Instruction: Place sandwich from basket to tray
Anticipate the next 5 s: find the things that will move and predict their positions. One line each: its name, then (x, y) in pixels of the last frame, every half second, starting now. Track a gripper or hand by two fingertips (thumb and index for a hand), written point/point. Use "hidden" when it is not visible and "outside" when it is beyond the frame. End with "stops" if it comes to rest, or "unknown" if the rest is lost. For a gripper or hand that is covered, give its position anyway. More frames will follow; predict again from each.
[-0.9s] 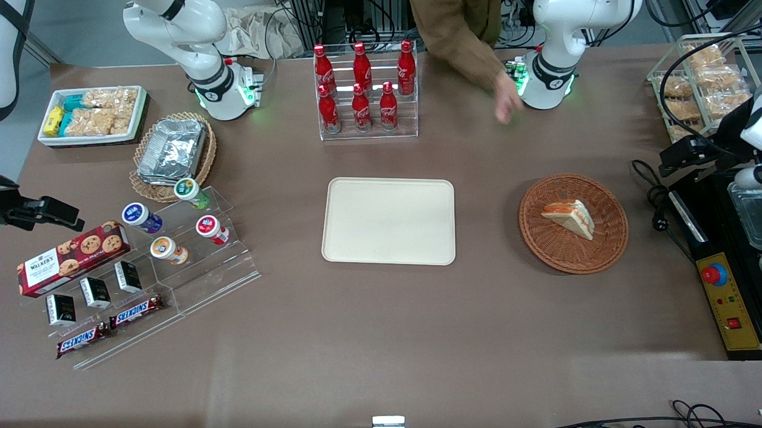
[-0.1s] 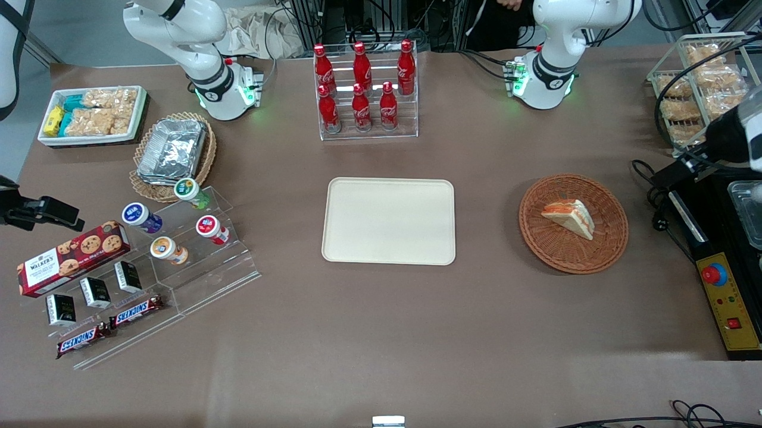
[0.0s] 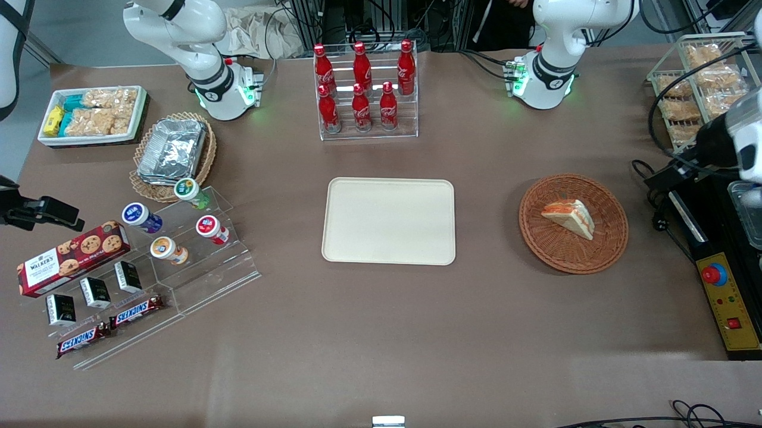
wrapped triangular sandwich: (571, 218) (571, 218) (571, 218) (571, 218) (571, 218) (570, 218) (569, 218) (590, 204) (597, 189) (539, 200) (481, 211)
gripper: (650, 186)/(685, 160) (618, 211)/(637, 181) (595, 220)/(607, 191) (580, 221)/(592, 195) (569, 223)/(579, 200) (569, 222)/(574, 209) (566, 220)/(568, 214) (588, 207)/(592, 201) (596, 176)/(604, 172) (522, 164)/(532, 163) (447, 190)/(455, 190)

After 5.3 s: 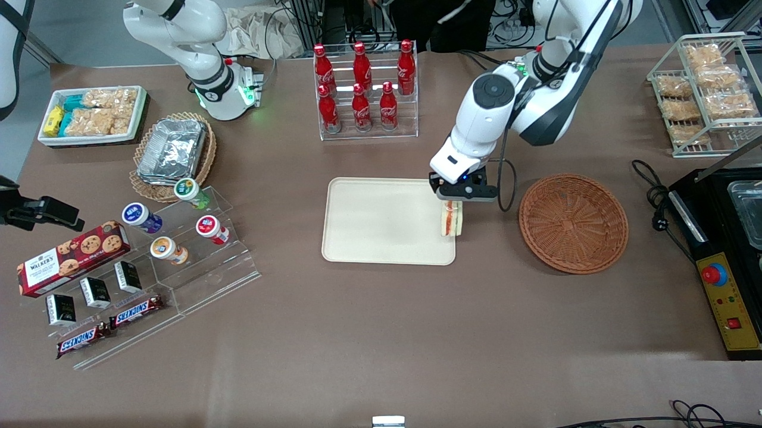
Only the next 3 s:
person's hand: outside outside outside outside (431, 11)/(426, 18) (405, 13)/(400, 22) (373, 17)/(367, 26)
gripper: (445, 199)/(453, 199) (441, 211)/(448, 211) (437, 217)/(444, 218) (427, 217)/(453, 220) (431, 226)/(464, 223) (478, 219)/(518, 207) (600, 164)/(649, 162)

